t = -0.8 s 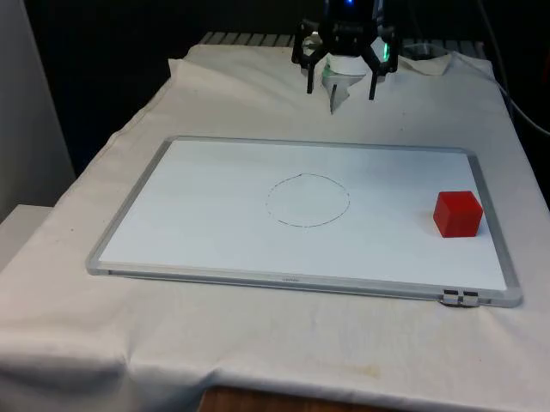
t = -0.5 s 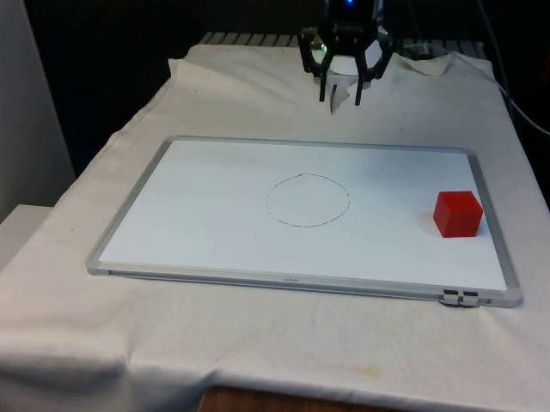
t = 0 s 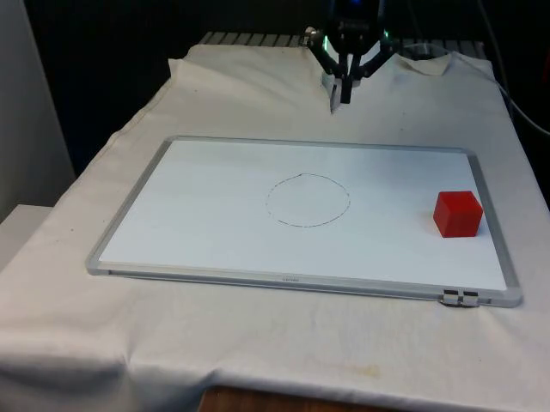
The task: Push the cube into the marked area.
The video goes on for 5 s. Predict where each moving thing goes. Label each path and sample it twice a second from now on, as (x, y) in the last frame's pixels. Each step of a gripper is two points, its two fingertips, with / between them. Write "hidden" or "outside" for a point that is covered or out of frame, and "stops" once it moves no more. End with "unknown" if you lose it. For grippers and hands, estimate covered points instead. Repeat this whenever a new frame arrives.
red cube: (457, 214) (457, 214) (457, 214) (457, 214) (457, 214) (457, 214) (457, 214) (457, 214) (453, 213) (443, 213) (428, 211)
black gripper: (343, 102)/(348, 103) (371, 104)/(376, 104) (401, 107)/(406, 107) (436, 116)/(441, 116) (471, 138)/(477, 138) (503, 164)/(509, 164) (518, 191)/(524, 191) (515, 210)/(521, 211) (496, 216)/(502, 218) (473, 215)/(479, 216) (450, 212)/(456, 214)

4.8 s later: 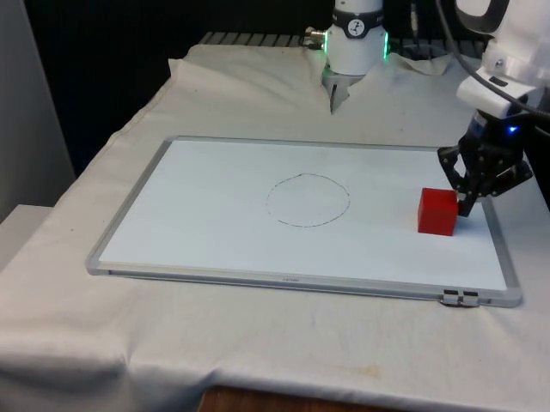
red cube: (437, 212) (414, 208) (392, 204) (371, 201) (361, 198) (359, 197) (353, 197) (337, 195) (323, 194) stops
black gripper: (460, 214)/(466, 215) (436, 208)/(442, 211) (412, 202)/(417, 205) (387, 193)/(392, 196) (373, 189)/(378, 193) (383, 183)/(387, 187) (381, 184)/(385, 189) (356, 197)/(360, 202) (340, 194)/(343, 199) (351, 182)/(355, 187) (369, 170)/(372, 174)

